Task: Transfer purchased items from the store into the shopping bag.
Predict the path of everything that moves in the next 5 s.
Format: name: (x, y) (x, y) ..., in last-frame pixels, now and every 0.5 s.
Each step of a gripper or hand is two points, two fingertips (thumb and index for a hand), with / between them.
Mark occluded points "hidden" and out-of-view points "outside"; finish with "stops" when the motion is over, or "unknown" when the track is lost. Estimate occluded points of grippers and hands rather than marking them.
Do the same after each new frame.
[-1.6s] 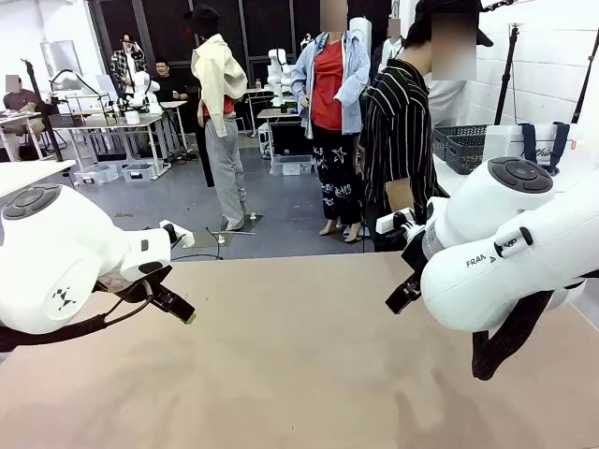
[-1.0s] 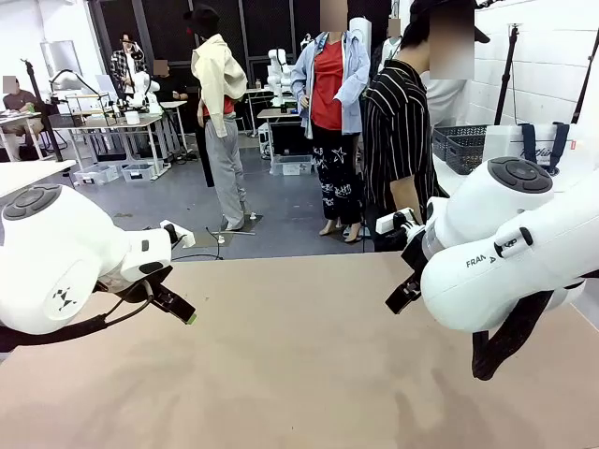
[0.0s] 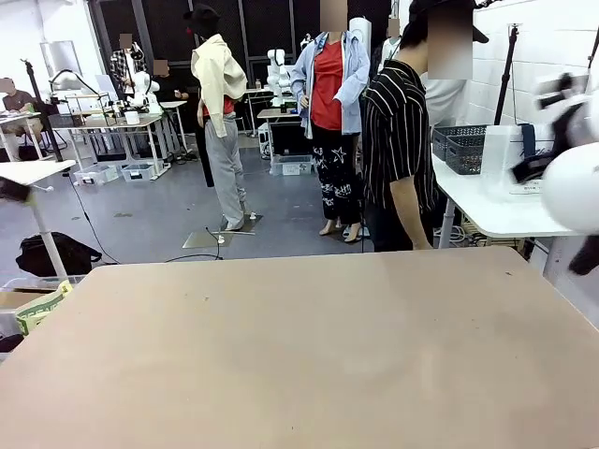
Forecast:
white tote bag with blue handles: (532, 160) (532, 160) (532, 160) (532, 159) (534, 158) (526, 154) (481, 142) (446, 143) (396, 154) (356, 170) (325, 187)
hand on the left: outside outside outside outside outside (484, 152)/(496, 153) (435, 144)/(446, 143) (398, 146)/(408, 145) (345, 154)/(356, 153) (309, 161)/(318, 160) (291, 168)/(297, 172)
hand on the right: outside outside outside outside outside outside outside (409, 220)/(415, 226) outside (380, 251)/(387, 257) (383, 258)/(389, 265)
robot's left gripper: (23, 204)/outside outside outside stops
robot's right gripper: (587, 168)/(534, 180) outside outside stops

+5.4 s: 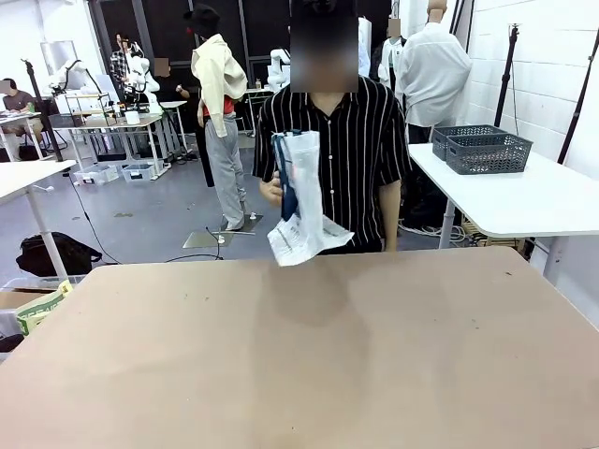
white tote bag with blue handles: (302, 201) (299, 304) stops
hand on the left: (278, 175)/(283, 182) (296, 239)/(291, 249) (296, 230)/(289, 239) (273, 250)/(264, 258) (265, 268)/(262, 278) (263, 268)/(259, 278) (261, 268)/(256, 278) (268, 267)/(263, 277) (307, 263)/(302, 275) (365, 262)/(359, 274) outside
hand on the right: (387, 265)/(391, 272) (377, 261)/(382, 271) (377, 261)/(382, 271) (375, 262)/(380, 272) (368, 264)/(372, 273) (367, 262)/(372, 272) (367, 261)/(372, 270) (371, 250)/(377, 254) outside outside outside
robot's left gripper: outside outside outside outside (96, 182)/(54, 177) (222, 178)/(192, 171) (222, 178)/(192, 172) (290, 180)/(264, 173) (314, 191)/(291, 186) (317, 202)/(293, 198) (314, 207)/(291, 203)
robot's right gripper: outside outside outside outside (548, 140)/(500, 146) (429, 146)/(397, 158) (433, 144)/(400, 156) (393, 175)/(361, 191) (371, 204)/(341, 220) (356, 215)/(326, 230) (347, 231)/(317, 244)

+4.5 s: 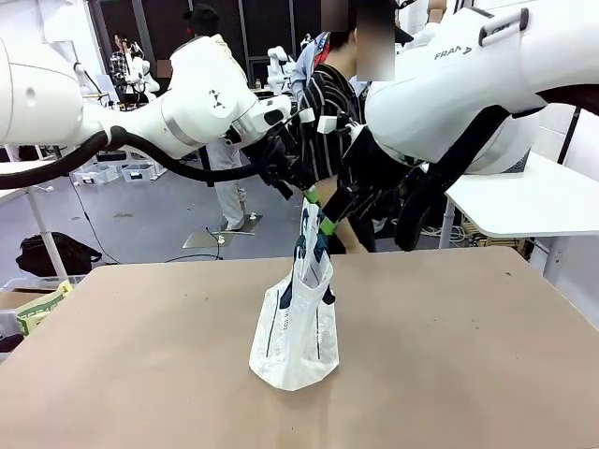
white tote bag with blue handles: (298, 304) (298, 304) (298, 304) (298, 303) (302, 300) (308, 292) (288, 273) (262, 270) (256, 277) stops
dark gray plastic basket: (489, 153) (489, 153) (489, 153) (489, 153) (489, 153) (487, 155) (479, 152) (470, 153) (456, 155) (442, 163) (430, 179)
hand on the left: (365, 262)/(359, 274) outside outside outside (496, 152)/(504, 164) (490, 154)/(495, 167) outside outside outside outside outside
robot's left gripper: (317, 202)/(293, 198) (314, 207)/(291, 203) (312, 215)/(288, 211) (311, 217)/(287, 214) (307, 222)/(291, 219) (292, 224)/(289, 224) (237, 221)/(237, 221) (164, 224)/(163, 224) (200, 228)/(199, 228) (204, 226)/(203, 226) (204, 227)/(204, 227)
robot's right gripper: (356, 215)/(326, 230) (347, 231)/(317, 244) (340, 238)/(309, 252) (337, 245)/(307, 259) (328, 249)/(313, 257) (324, 251)/(323, 252) (331, 244)/(330, 245) (325, 238)/(324, 238) (291, 246)/(291, 246) (304, 252)/(303, 252) (300, 248)/(299, 248)

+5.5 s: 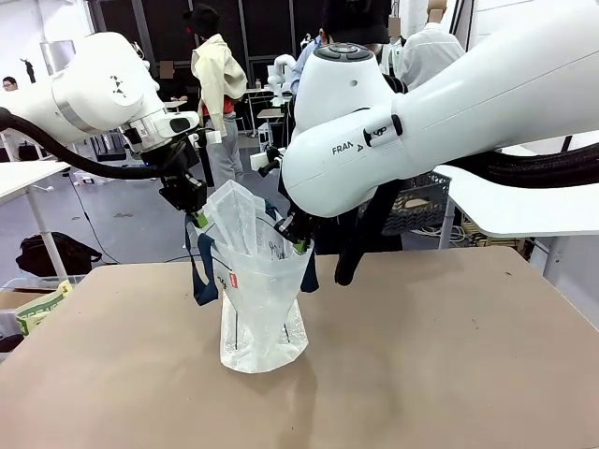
white tote bag with blue handles: (259, 279) (258, 291) stops
dark gray plastic basket: (405, 201) (393, 224) (393, 245) (394, 266) (394, 283) stops
brown spiral notebook: (410, 202) (393, 225) (393, 246) (393, 268) (393, 284) (393, 284) (393, 284) (393, 284) (394, 284) (398, 261) (397, 205)
hand on the left: outside outside outside outside (339, 238)/(336, 262) (339, 238)/(336, 262) (339, 238)/(336, 262) (340, 235)/(334, 260) (382, 267)/(370, 288) (389, 262)/(382, 277) outside
hand on the right: outside (426, 189)/(434, 201) (418, 200)/(427, 210) (410, 212)/(420, 220) (405, 221)/(414, 227) (405, 220)/(414, 224) (405, 220)/(414, 224) (405, 220)/(414, 224) (407, 220)/(417, 227) stops
robot's left gripper: (204, 227)/(204, 227) (204, 239)/(204, 239) stops
robot's right gripper: (300, 248)/(299, 248) (299, 258)/(299, 258) stops

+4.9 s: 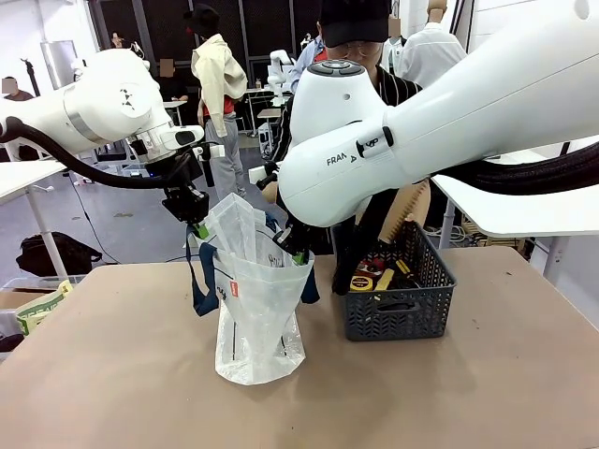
brown spiral notebook: (397, 205) hidden hidden (268, 254) (266, 264) stops
yellow tape measure: (360, 283) (360, 283) (360, 283) (360, 283) (360, 283) (360, 283) (360, 283) (361, 280) (354, 268) (318, 239) (283, 210)
yellow utility knife: (383, 283) (383, 283) (383, 283) (383, 283) (383, 283) (383, 283) (383, 277) (381, 262) (368, 236) (325, 196) (282, 155)
hand on the left: outside outside outside (271, 195)/(259, 208) (340, 254)/(346, 258) (368, 282)/(380, 284) (373, 285)/(385, 287) (376, 276)/(387, 277) (361, 252)/(370, 256) (324, 218)/(325, 225) (287, 183)/(280, 194)

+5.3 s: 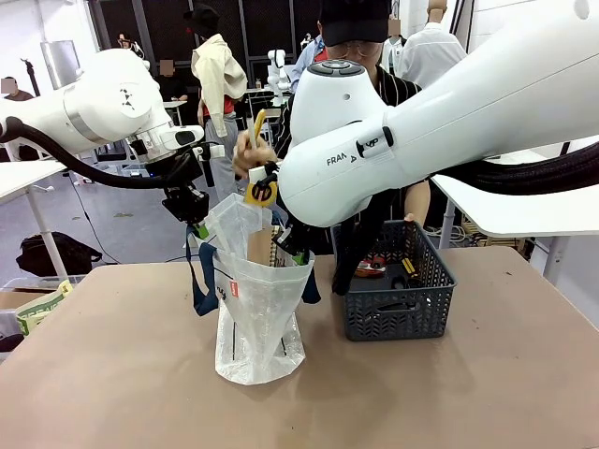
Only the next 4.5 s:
small black item: (400, 294) (400, 294) (400, 294) (400, 294) (400, 294) (397, 294) hidden hidden hidden (243, 201)
hand on the left: (265, 163)/(253, 176) (306, 202)/(299, 214) (347, 241)/(345, 251) (387, 280)/(391, 289) (387, 292)/(390, 305) (396, 289)/(384, 307) outside outside outside (260, 208)/(245, 224)

